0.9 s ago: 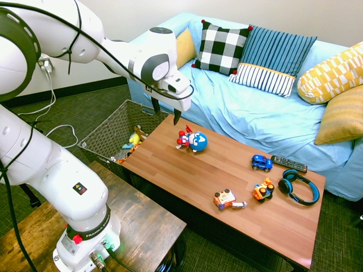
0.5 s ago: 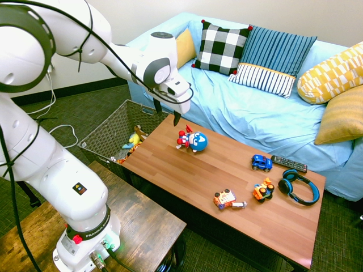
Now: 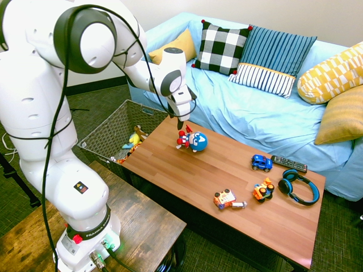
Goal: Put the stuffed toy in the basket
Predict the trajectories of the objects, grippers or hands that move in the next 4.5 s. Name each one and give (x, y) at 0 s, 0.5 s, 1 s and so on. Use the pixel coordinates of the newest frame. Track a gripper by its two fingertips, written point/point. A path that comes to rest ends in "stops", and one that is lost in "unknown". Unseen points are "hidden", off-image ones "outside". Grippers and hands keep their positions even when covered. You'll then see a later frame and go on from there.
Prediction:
blue and red Captain America stuffed toy: (192, 140) (192, 140) (193, 140) (195, 138) (195, 137) (192, 135) (179, 122) (153, 107) (134, 110) (126, 114)
robot gripper: (171, 118)/(179, 130) (186, 125)/(190, 137) (196, 131)/(196, 143) (200, 134)/(197, 145) (200, 133)/(197, 144) (197, 130)/(196, 140) (181, 117)/(184, 126) (151, 101)/(158, 108) (129, 105)/(139, 110) (123, 110)/(132, 115)

